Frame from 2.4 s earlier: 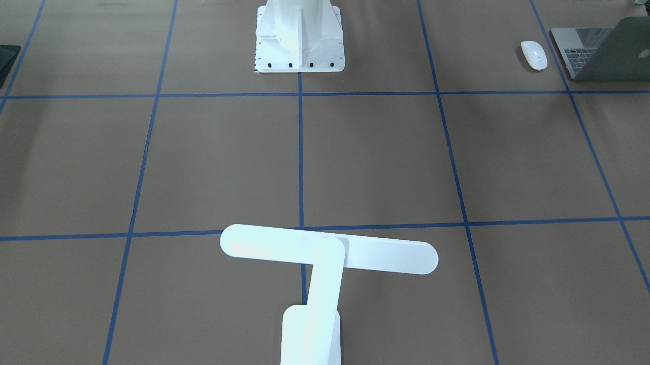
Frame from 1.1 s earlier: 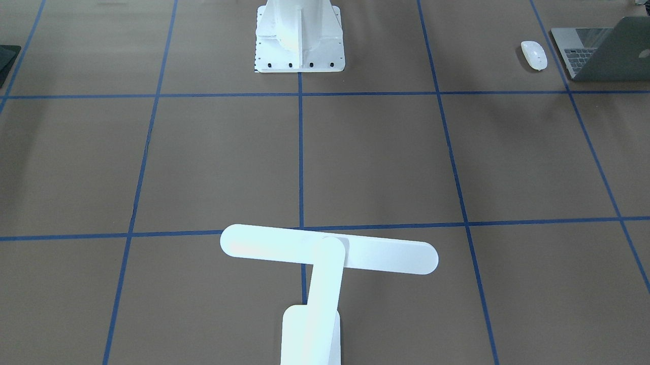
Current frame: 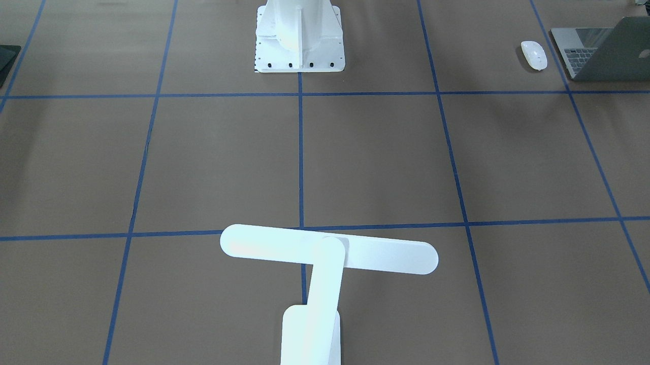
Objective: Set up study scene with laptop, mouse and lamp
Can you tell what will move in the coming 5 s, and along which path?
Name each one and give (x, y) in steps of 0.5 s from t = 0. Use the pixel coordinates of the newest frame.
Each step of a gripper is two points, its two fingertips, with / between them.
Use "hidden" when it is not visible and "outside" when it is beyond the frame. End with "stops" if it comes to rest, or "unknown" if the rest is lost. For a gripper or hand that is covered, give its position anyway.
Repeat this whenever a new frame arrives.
grey laptop: (608, 53) (611, 55) (615, 57) (623, 69) (631, 91) (624, 113) (606, 132) (542, 144) (477, 156) (428, 168) (407, 178)
robot's left gripper: outside outside outside outside outside outside outside outside (553, 139)/(554, 140) (475, 139)/(476, 140) (444, 162)/(444, 163)

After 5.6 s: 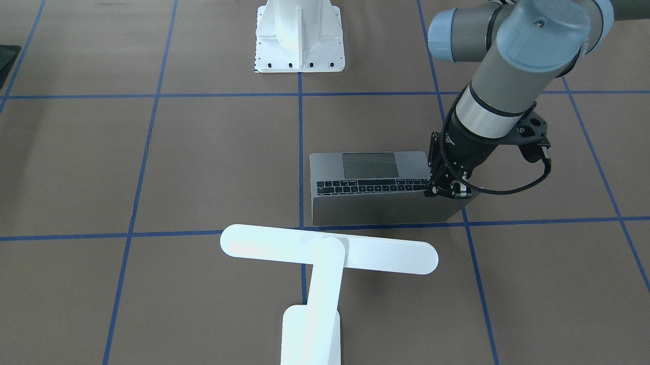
robot's left gripper: (430, 192)/(430, 193) (421, 204)/(421, 205) (418, 213)/(419, 214) (417, 209)/(420, 222) (417, 184)/(424, 224) (456, 143)/(444, 172) (510, 105)/(480, 118) (592, 90)/(552, 93) (633, 84)/(590, 84) outside/(625, 87) outside/(631, 89)

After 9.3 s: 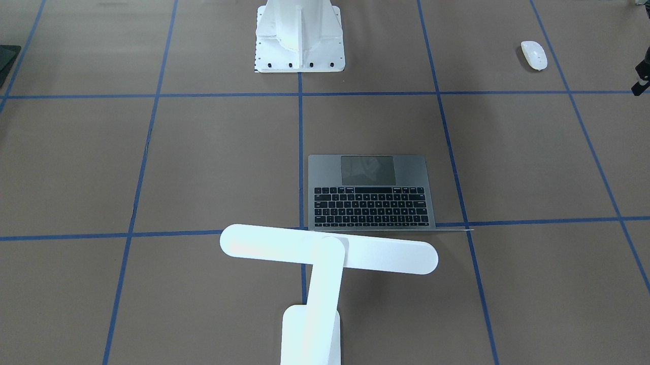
black mouse pad: (6, 61) (6, 61) (6, 61) (6, 61) (6, 61) (6, 61) (7, 61) (7, 61) (10, 81) (13, 102) (16, 141)

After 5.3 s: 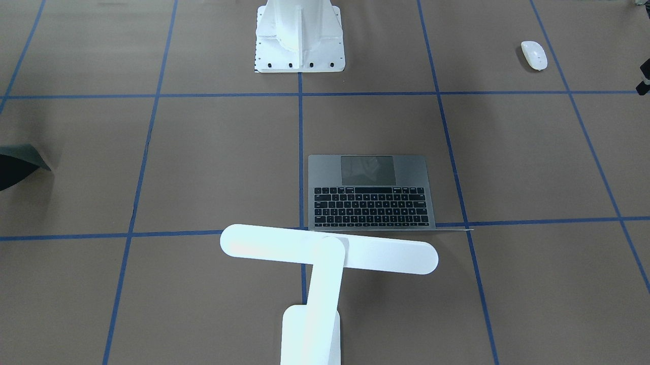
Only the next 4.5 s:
black mouse pad: (17, 164) (69, 178) (122, 192) (166, 196) (202, 192) (220, 198) (235, 208) (245, 209) (253, 203) (261, 197)
robot's right gripper: outside (44, 178)/(44, 178) (107, 184)/(106, 184) (173, 180)/(173, 180) (224, 188)/(224, 188) (244, 216)/(244, 216) (254, 220)/(253, 220) (277, 212)/(277, 212) (276, 218)/(275, 209) (274, 229)/(269, 198)

